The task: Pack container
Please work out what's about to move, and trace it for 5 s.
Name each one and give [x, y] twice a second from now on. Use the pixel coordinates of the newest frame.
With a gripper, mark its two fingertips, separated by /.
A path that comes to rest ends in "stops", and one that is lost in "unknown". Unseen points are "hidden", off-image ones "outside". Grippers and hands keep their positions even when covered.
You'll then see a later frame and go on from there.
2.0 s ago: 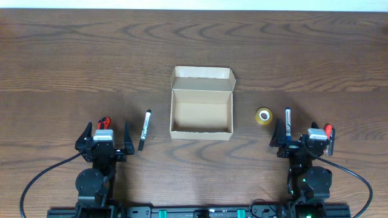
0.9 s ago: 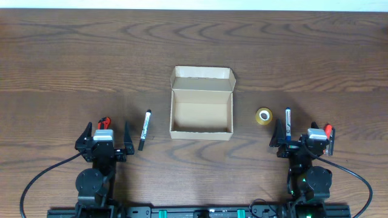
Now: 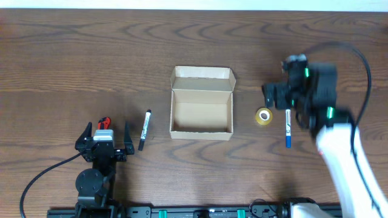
yellow tape roll: [264, 116] [264, 116] [264, 116] [264, 116] [264, 116] [264, 116] [264, 116] [264, 116] [264, 117] [254, 108] [241, 90]
robot's right gripper: [263, 88]/[294, 83] [260, 102]/[289, 103] [258, 103]/[287, 105] [253, 120]/[279, 121] [249, 114]/[274, 115] [244, 112]/[269, 113] [244, 121]/[268, 121] [241, 116]/[266, 116] [240, 115]/[264, 116] [251, 117]/[251, 117] [250, 94]/[250, 94]

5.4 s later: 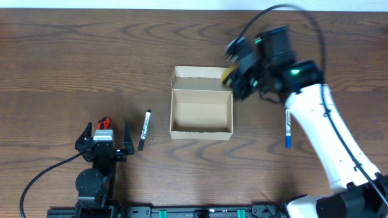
yellow tape roll: [230, 76] [207, 107] [208, 117] stops
blue-capped marker: [288, 127] hidden hidden hidden [288, 127] [288, 127] [288, 127] [288, 127] [287, 126] [286, 125] [239, 90]
robot's right gripper: [226, 81]/[226, 81] [207, 111]/[207, 111] [206, 121]/[206, 121] [205, 125]/[208, 108] [264, 77]/[291, 73] [293, 118]/[318, 127] [284, 112]/[309, 119] [277, 120]/[300, 125] [285, 122]/[290, 123] [285, 119]/[285, 119] [231, 75]/[231, 75]

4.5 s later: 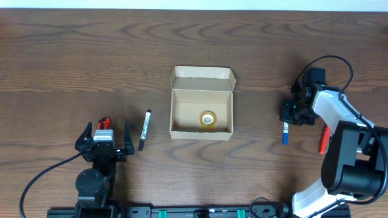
blue-capped marker: [286, 125] [239, 90] [218, 101] [209, 117] [207, 122] stops
robot's right gripper: [285, 119]/[285, 119] [231, 75]/[231, 75] [201, 107]/[201, 107] [201, 119]/[201, 119] [199, 126]/[199, 109] [233, 91]/[252, 78] [321, 103]/[351, 118] [321, 131]/[345, 151] [321, 124]/[344, 143] [315, 129]/[337, 147] [324, 138]/[325, 139]

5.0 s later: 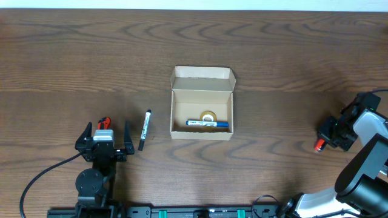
red and black stapler: [326, 138] [308, 120] [261, 74] [216, 101] [205, 115] [206, 122] stops
robot's left gripper: [92, 123]/[126, 124] [92, 123]/[126, 124] [92, 123]/[126, 124] [92, 123]/[126, 124] [92, 123]/[126, 124] [92, 123]/[126, 124] [92, 123]/[126, 124] [96, 126]/[127, 124] [101, 102]/[133, 98] [115, 109]/[145, 111] [136, 124]/[159, 130]
robot's right gripper: [324, 138]/[325, 139] [304, 126]/[305, 126] [248, 73]/[249, 72] [211, 101]/[211, 100] [204, 118]/[204, 117] [204, 125]/[204, 119] [201, 113]/[201, 99] [232, 83]/[256, 60] [288, 66]/[319, 60] [291, 81]/[319, 81] [289, 84]/[317, 84]

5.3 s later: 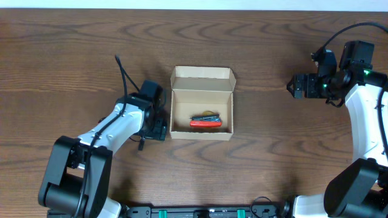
red and black stapler: [206, 122] [206, 122] [206, 122] [206, 122] [206, 122] [206, 122] [195, 127] stops
black-capped marker: [145, 130] [149, 131] hidden hidden [209, 110] hidden hidden hidden hidden [193, 113] [193, 113]
robot's left gripper: [138, 130]/[160, 135] [145, 135]/[152, 136] [149, 129]/[150, 129] [188, 108]/[188, 108] [206, 110]/[206, 111] [199, 121]/[199, 122] [196, 115]/[197, 129] [180, 74]/[193, 97] [86, 96]/[111, 100] [98, 135]/[122, 133] [85, 134]/[115, 130]

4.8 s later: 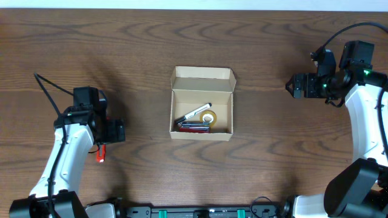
red utility knife: [102, 139] [102, 139] [102, 139] [120, 126] [138, 113] [156, 100] [173, 106] [189, 112] [198, 117] [197, 119] [196, 120]
robot's left gripper: [90, 137]/[119, 134] [85, 138]/[114, 132] [96, 135]/[119, 132] [108, 133]/[110, 132] [122, 132]/[123, 132] [157, 91]/[159, 92] [196, 106]/[197, 108] [208, 104]/[208, 106] [206, 116]/[206, 118] [202, 109]/[206, 134] [195, 74]/[208, 101]

